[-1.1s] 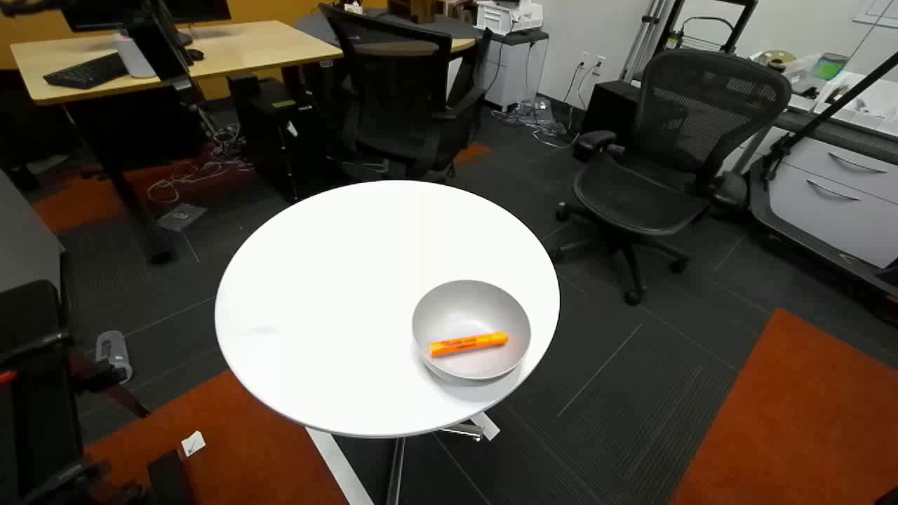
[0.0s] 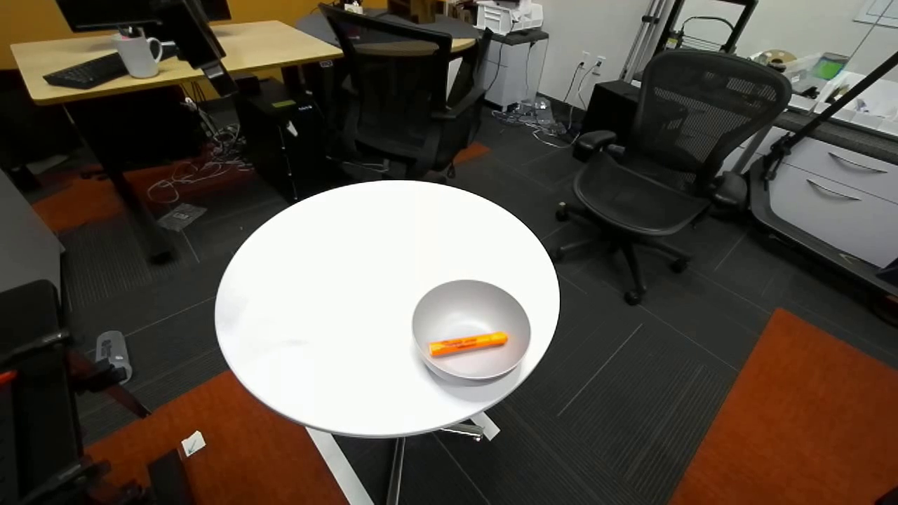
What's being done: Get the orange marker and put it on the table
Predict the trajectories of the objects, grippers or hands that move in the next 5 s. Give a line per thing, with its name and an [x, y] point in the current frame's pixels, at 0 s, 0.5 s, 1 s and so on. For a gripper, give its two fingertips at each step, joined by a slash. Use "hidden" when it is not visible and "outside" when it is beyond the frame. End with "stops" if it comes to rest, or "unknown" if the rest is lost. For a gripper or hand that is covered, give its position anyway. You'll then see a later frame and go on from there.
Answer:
gripper: [233, 89]/[221, 56] [298, 74]/[287, 39] [382, 154]/[378, 111] [441, 255]/[439, 206] [460, 307]/[457, 258] [463, 309]/[460, 260] [461, 354]/[452, 304] [485, 362]/[465, 316] [485, 364]/[461, 321] [486, 365]/[458, 324] [484, 359]/[469, 335]

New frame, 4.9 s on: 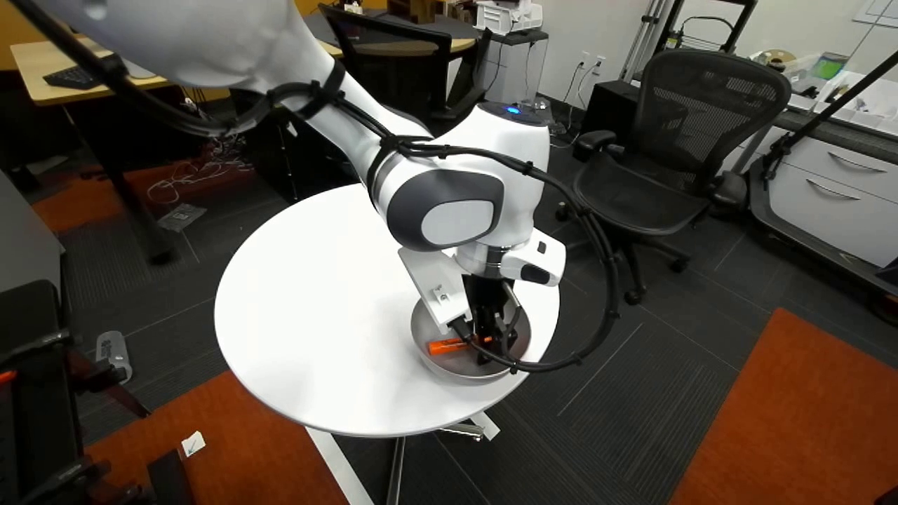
orange marker: [467, 344] [470, 338] [473, 332] [460, 298] [432, 248] [403, 230] [371, 231] [346, 249] [340, 269] [354, 293] [366, 307]
gripper: [485, 361]/[467, 334] [482, 349]/[476, 341] [486, 337]/[480, 328] [477, 303]/[471, 295] [451, 249]/[446, 244] [422, 218]/[417, 214] [378, 226]/[373, 224] [351, 244]/[344, 241] [357, 267]/[348, 265] [366, 278]/[352, 274] [379, 277]/[341, 268]

